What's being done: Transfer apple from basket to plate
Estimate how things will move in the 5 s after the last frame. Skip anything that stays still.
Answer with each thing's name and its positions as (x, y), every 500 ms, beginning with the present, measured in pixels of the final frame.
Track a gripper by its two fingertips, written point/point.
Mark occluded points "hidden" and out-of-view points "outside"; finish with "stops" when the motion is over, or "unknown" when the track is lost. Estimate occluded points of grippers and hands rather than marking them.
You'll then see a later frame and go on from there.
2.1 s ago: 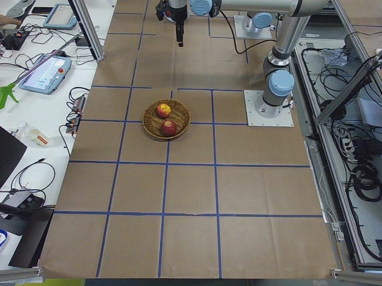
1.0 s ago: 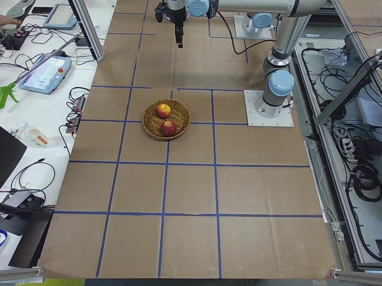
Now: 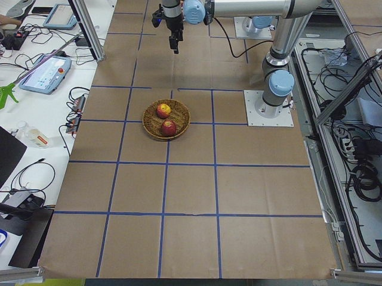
red-yellow apple: (164, 111) (164, 111) (164, 111) (164, 111) (164, 111) (163, 110) (163, 108) (165, 95) (172, 68) (176, 55) (175, 56)
right gripper: (177, 54)/(173, 48) (164, 74)/(158, 69) (157, 89)/(149, 86) (161, 98)/(151, 96) (165, 106)/(153, 105) (167, 111)/(154, 111) (166, 107)/(154, 110) (168, 94)/(159, 98) (174, 67)/(168, 71) (177, 53)/(173, 58) (176, 54)/(172, 58)

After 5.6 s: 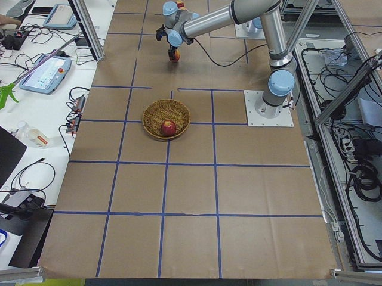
red-yellow apple: (174, 57) (174, 57) (174, 57) (174, 57) (174, 57) (174, 57) (174, 57) (174, 57) (174, 57) (174, 57) (171, 47)
right gripper: (175, 55)/(172, 59) (173, 50)/(170, 55) (169, 46)/(168, 50) (170, 42)/(173, 48) (181, 39)/(185, 45) (187, 37)/(189, 42) (185, 37)/(186, 43) (182, 37)/(184, 43) stops

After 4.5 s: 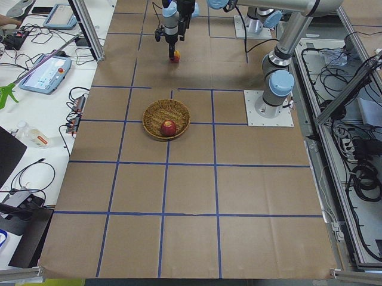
red-yellow apple: (174, 57) (171, 47) (168, 37) hidden hidden hidden hidden hidden hidden hidden hidden
left gripper: (171, 60)/(173, 54) (168, 50)/(170, 45) (165, 40)/(167, 35) outside outside outside outside outside outside outside outside

